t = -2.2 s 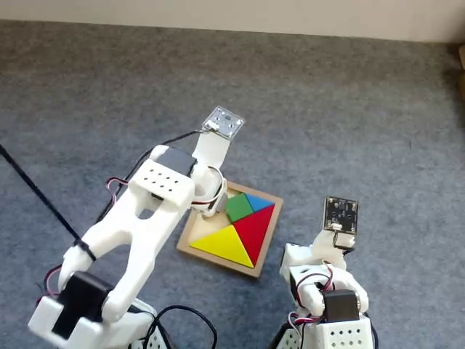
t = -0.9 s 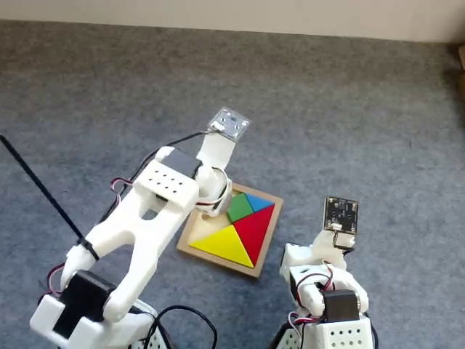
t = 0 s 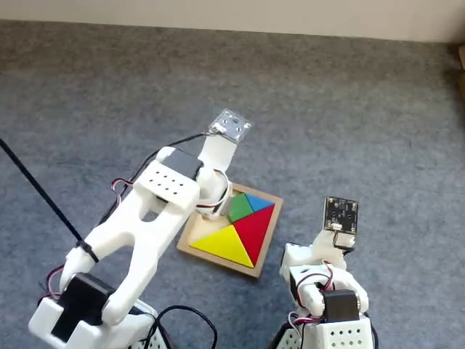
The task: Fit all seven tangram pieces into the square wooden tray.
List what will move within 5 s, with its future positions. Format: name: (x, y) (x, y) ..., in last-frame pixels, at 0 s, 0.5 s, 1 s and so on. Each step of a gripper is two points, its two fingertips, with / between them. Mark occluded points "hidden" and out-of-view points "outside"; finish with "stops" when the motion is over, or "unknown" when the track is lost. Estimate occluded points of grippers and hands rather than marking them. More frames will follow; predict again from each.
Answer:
small tan triangle: hidden (214, 213) (216, 217) (217, 219) (219, 220) (220, 221) (221, 222) hidden hidden (219, 217) (219, 217)
left gripper: (211, 210)/(225, 214) (200, 202)/(214, 206) (196, 211)/(209, 215) (195, 214)/(208, 218) (195, 216)/(207, 220) (196, 218)/(209, 222) (204, 218)/(217, 222) (210, 225)/(222, 230) (218, 225)/(231, 229) (207, 208)/(220, 212) (197, 213)/(209, 217)

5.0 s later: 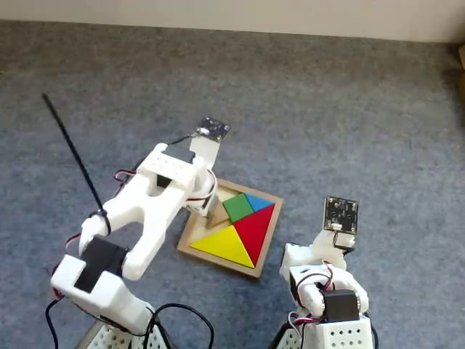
small tan triangle: (219, 217) (226, 223) stops
orange parallelogram: hidden (175, 196) (175, 196) (175, 197) (173, 198) (167, 196) (162, 196) (184, 199) (203, 204) (209, 209) (214, 213)
left gripper: (197, 213)/(209, 217) (202, 208)/(216, 212) (178, 202)/(197, 209) (164, 199)/(187, 208) (165, 200)/(189, 210) (161, 196)/(185, 207) (157, 192)/(175, 199) (181, 197)/(195, 201) (200, 202)/(214, 207) (203, 204)/(217, 208) (206, 205)/(220, 208)

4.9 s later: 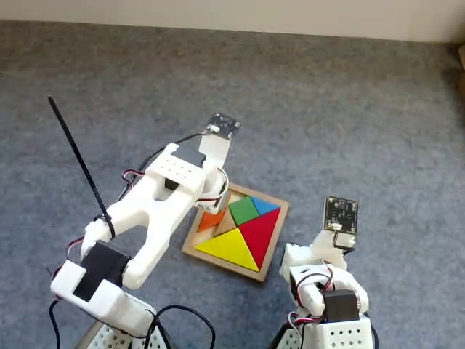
orange parallelogram: (214, 213) (214, 213) (213, 215) (210, 223) (208, 228) stops
left gripper: (206, 206)/(220, 209) (208, 200)/(220, 203) (209, 201)/(220, 204) (204, 217)/(214, 219) (190, 211)/(205, 213) (155, 178)/(188, 180) (157, 164)/(183, 182) (159, 164)/(180, 185) (161, 164)/(178, 188) (163, 165)/(180, 189) (167, 168)/(182, 188)

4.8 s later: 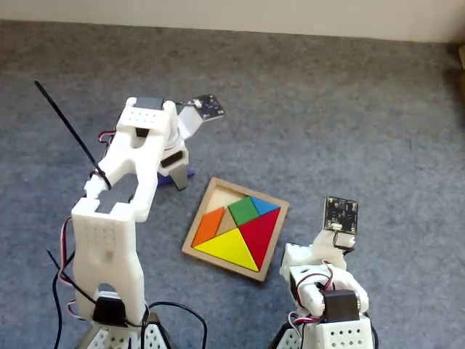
purple triangle: (170, 174) (177, 177) (180, 174) (215, 181) (227, 196) (227, 196) (223, 196) stops
left gripper: (164, 166)/(181, 189) (172, 170)/(182, 187) (175, 166)/(186, 182) (210, 175)/(219, 192) (219, 183)/(228, 201) (220, 178)/(231, 194) (218, 184)/(226, 197) (208, 181)/(216, 192) (199, 178)/(206, 187) (177, 186)/(185, 192) (146, 203)/(155, 205)

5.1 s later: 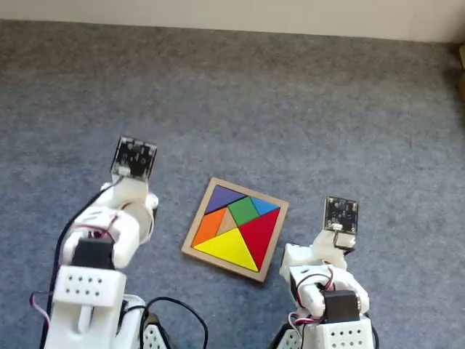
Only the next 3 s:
left gripper: (140, 206)/(150, 207) (138, 221)/(148, 223) (138, 231)/(148, 233) (140, 245)/(150, 247) (141, 254)/(151, 255) stops

